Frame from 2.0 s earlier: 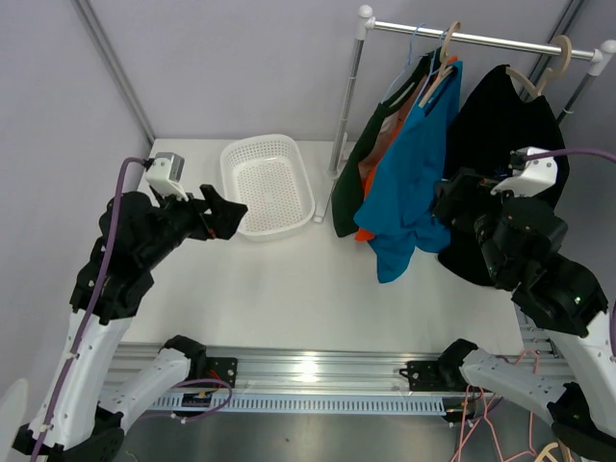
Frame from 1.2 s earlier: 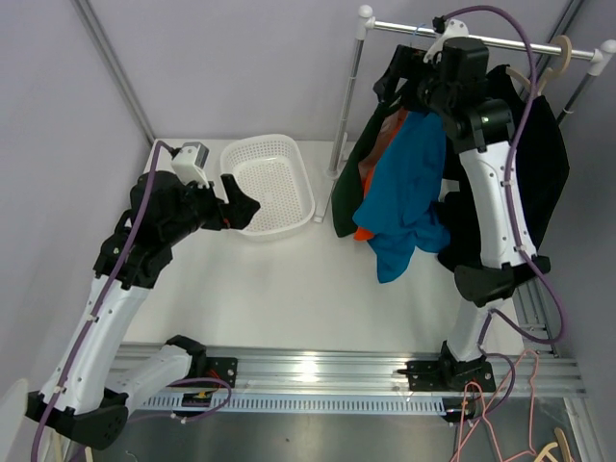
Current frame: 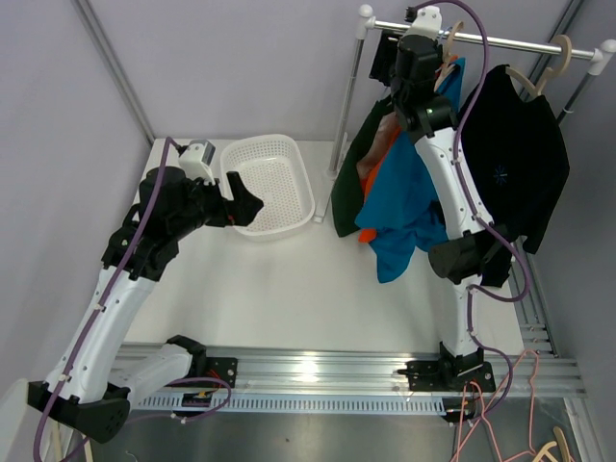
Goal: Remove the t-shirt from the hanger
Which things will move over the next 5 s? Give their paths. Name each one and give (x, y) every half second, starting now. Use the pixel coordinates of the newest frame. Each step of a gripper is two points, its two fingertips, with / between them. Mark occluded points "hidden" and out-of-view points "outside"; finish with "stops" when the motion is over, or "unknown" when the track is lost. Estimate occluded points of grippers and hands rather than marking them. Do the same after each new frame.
green and white t-shirt: (372, 152) (369, 154) (371, 165) (371, 145) (349, 188) (345, 198) (340, 202) (336, 242) (280, 208) (253, 173) (263, 128)
orange t-shirt: (394, 159) (391, 159) (396, 162) (385, 179) (388, 180) (393, 176) (395, 171) (394, 169) (391, 170) stops
blue t-shirt: (413, 181) (411, 181) (414, 183) (414, 188) (415, 196) (419, 197) (420, 197) (420, 195) (419, 194) stops
blue wire hanger: (406, 82) (406, 82) hidden (394, 89) (383, 126) (378, 140) (379, 146) (392, 163) (398, 200) (416, 208) (414, 195)
robot's left gripper: (229, 201)/(262, 202) (229, 201)/(262, 202) (229, 202)/(262, 203) (238, 203)/(270, 209) (269, 238)/(296, 267) (310, 247)/(341, 276) (331, 259)/(331, 259) (331, 306)/(331, 306) (219, 136)/(219, 136) (281, 41)/(281, 41) outside
robot's right gripper: (382, 57)/(407, 62) (396, 60)/(415, 64) (400, 62)/(400, 62) (393, 58)/(393, 58) (374, 116)/(374, 116) (373, 122)/(373, 122) (379, 121)/(379, 121) (383, 129)/(383, 129) (409, 169)/(409, 169) (413, 169)/(413, 169) (422, 156)/(422, 156)

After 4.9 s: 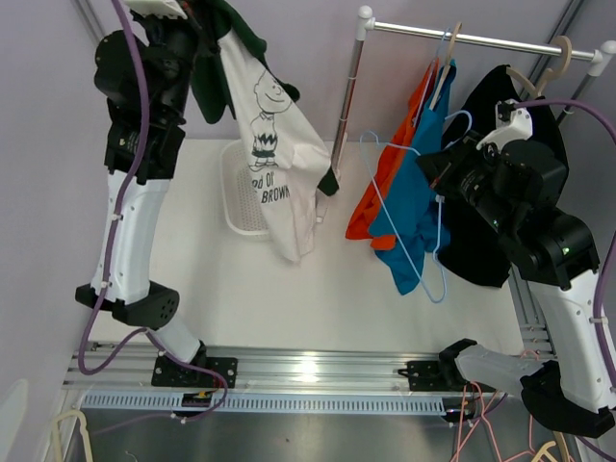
green and white t-shirt: (267, 126) (235, 143) (258, 187) (261, 194) stops
blue wire hanger: (414, 197) (414, 181) (404, 142) (394, 109) (387, 89) (385, 88) (390, 90) (385, 87) (380, 85) stops
robot's left gripper: outside outside (264, 140)/(264, 140) (267, 201)/(273, 198) (264, 186)/(293, 172) (265, 197)/(298, 187) (261, 195)/(293, 185) stops
robot's right gripper: (420, 158)/(420, 158) (423, 141)/(423, 141) (412, 103)/(412, 103) (398, 71)/(398, 71) (391, 50)/(391, 50) (383, 58)/(383, 58) (370, 67)/(396, 71) (424, 51)/(450, 59) (419, 66)/(442, 73) (422, 64)/(437, 69) (433, 66)/(433, 66)

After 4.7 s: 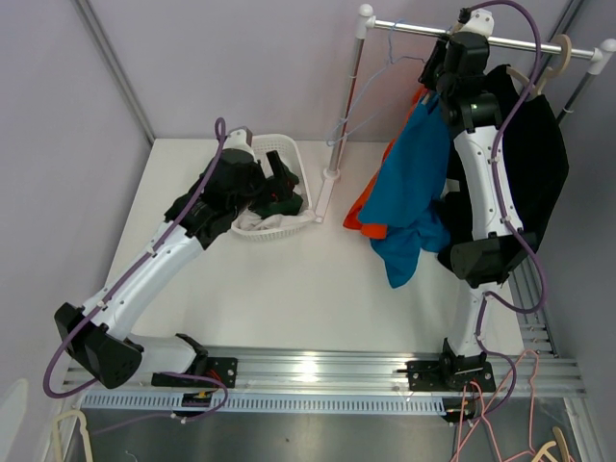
orange t-shirt: (383, 174) (380, 163) (377, 152) (374, 185) (367, 213) (362, 227) (365, 238) (356, 241) (339, 240) (308, 219) (246, 144)
blue t-shirt: (408, 187) (409, 188) (410, 189) (419, 193) (422, 187) (424, 183) (427, 182) (429, 180) (430, 177) stops
blue wire hanger: (429, 87) (415, 85) (402, 84) (397, 124) (399, 161) (397, 174) (399, 190) (400, 209) (409, 227) (430, 236) (418, 198)
beige plastic hanger: (441, 89) hidden hidden (458, 92) stops
robot's left gripper: (258, 192)/(292, 184) (259, 191)/(292, 184) (259, 190)/(293, 184) (276, 198)/(313, 206) (309, 270)/(333, 306) (332, 257)/(360, 290) (355, 286)/(355, 286) (347, 314)/(347, 314) (284, 195)/(284, 195) (274, 148)/(274, 148) (226, 1)/(226, 1)
robot's right gripper: (428, 66)/(436, 68) (429, 62)/(429, 62) (409, 53)/(409, 53) (405, 98)/(405, 98) (412, 146)/(412, 146) (409, 155)/(409, 155) (414, 153)/(414, 153) (417, 144)/(417, 144) (420, 191)/(420, 191) (444, 196)/(444, 196) (430, 153)/(430, 153)

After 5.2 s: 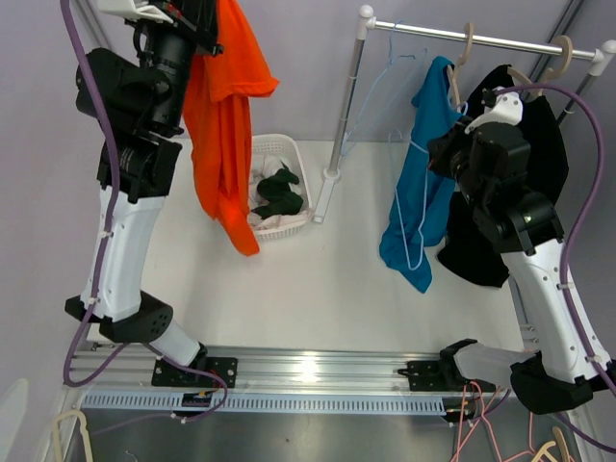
orange t-shirt: (225, 118) (256, 180) (260, 194) stops
blue t-shirt: (425, 175) (425, 175) (425, 175) (425, 175) (425, 175) (425, 175) (425, 175) (425, 175) (425, 175) (423, 170) (430, 162)
blue wire hanger: (417, 185) (418, 154) (416, 117) (410, 101) (401, 94) (398, 93) (412, 97) stops
robot's left gripper: outside (249, 122)/(249, 122) (272, 215)/(281, 209) (255, 187)/(281, 172) (258, 200)/(287, 187) (257, 202)/(286, 191) (258, 205)/(287, 193) (261, 207)/(291, 197) (264, 209)/(295, 199) (266, 208)/(298, 199) (282, 206)/(318, 206)
robot's right gripper: (432, 143)/(432, 143) (435, 112)/(435, 112) (432, 66)/(432, 66) (427, 62)/(427, 62) (417, 53)/(417, 53) (412, 56)/(412, 56) (398, 62)/(414, 64) (447, 50)/(464, 53) (448, 75)/(462, 78) (450, 76)/(450, 76) (463, 61)/(463, 61)

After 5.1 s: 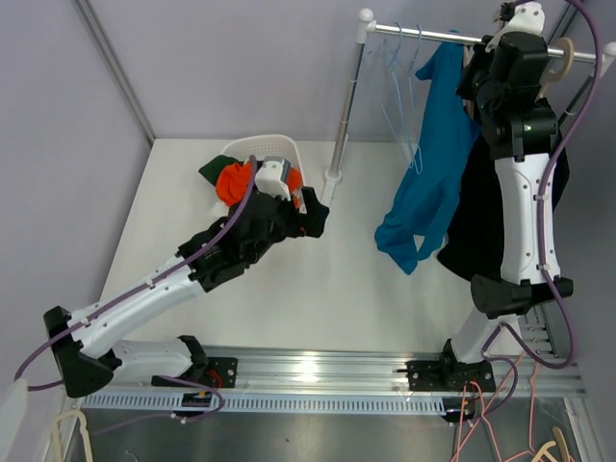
blue t-shirt: (433, 160) (418, 226) (416, 221) (411, 250) (394, 249) (359, 224) (292, 225) (272, 182) (226, 146) (211, 148) (245, 174)
blue wire hanger: (395, 91) (396, 90) (393, 90) (391, 90) (381, 87) (384, 85) (382, 87) (386, 87) (387, 88) (390, 90) (396, 92)
blue wire hanger: (411, 98) (410, 96) (410, 96) (411, 96) (397, 92) (405, 88) (400, 89) (401, 89) (405, 92) (408, 94) (413, 97)
beige plastic hanger: (469, 87) (462, 171) (453, 178) (455, 183) (449, 213) (444, 217) (434, 220) (449, 218) (458, 191) (454, 152) (445, 110)
robot's left gripper: (292, 205)/(327, 209) (361, 273)/(385, 310) (405, 272)/(406, 273) (389, 330)/(389, 330) (381, 269)/(381, 269) (313, 232)/(313, 232) (244, 143)/(244, 143) (252, 86)/(252, 86) outside (242, 1)/(242, 1) (257, 95)/(257, 95)
robot's right gripper: (469, 71)/(469, 71) (470, 152)/(470, 152) (457, 159)/(457, 159) (461, 163)/(461, 163) (425, 176)/(425, 176) (465, 198)/(465, 198) (436, 186)/(436, 186) (454, 185)/(454, 185) (474, 169)/(474, 169) (472, 117)/(472, 117) (457, 65)/(457, 65)

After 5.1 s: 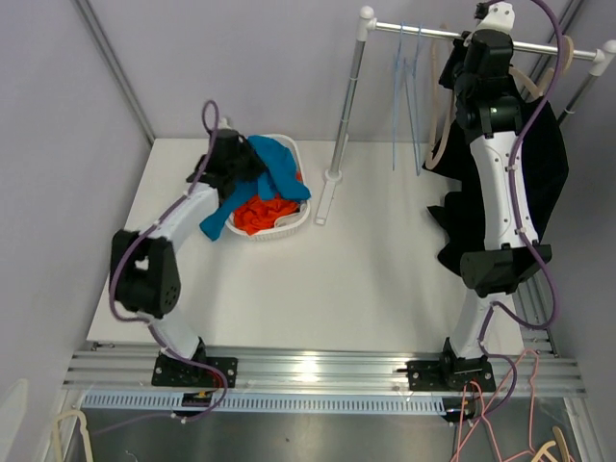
black t-shirt: (498, 177) (498, 177) (498, 177) (498, 177) (498, 177) (498, 177) (493, 177) (484, 174) (479, 184) (464, 220) (454, 236)
beige plastic hanger: (442, 98) (434, 94) (429, 97) (432, 98) stops
beige plastic hanger: (537, 102) (537, 102) (537, 102) (537, 102) (537, 102) (537, 102) (535, 100) (529, 94) (514, 106) (491, 151) (479, 173)
robot's left gripper: (268, 164)/(268, 164) (264, 194)/(285, 175) (254, 160)/(283, 146) (257, 169)/(289, 157) (271, 172)/(306, 165) (284, 224)/(318, 227) (289, 217)/(322, 220) (290, 216)/(323, 219) (295, 219)/(329, 227) (342, 249)/(371, 277) (400, 277)/(423, 315)
robot's right gripper: (451, 63)/(451, 63) (443, 59)/(443, 59) (429, 72)/(430, 72) (442, 80)/(463, 84) (524, 82)/(559, 97) (538, 85)/(571, 102) (536, 82)/(548, 88) (535, 77)/(535, 77) (526, 78)/(527, 78) (493, 147)/(493, 147) (484, 158)/(484, 158)

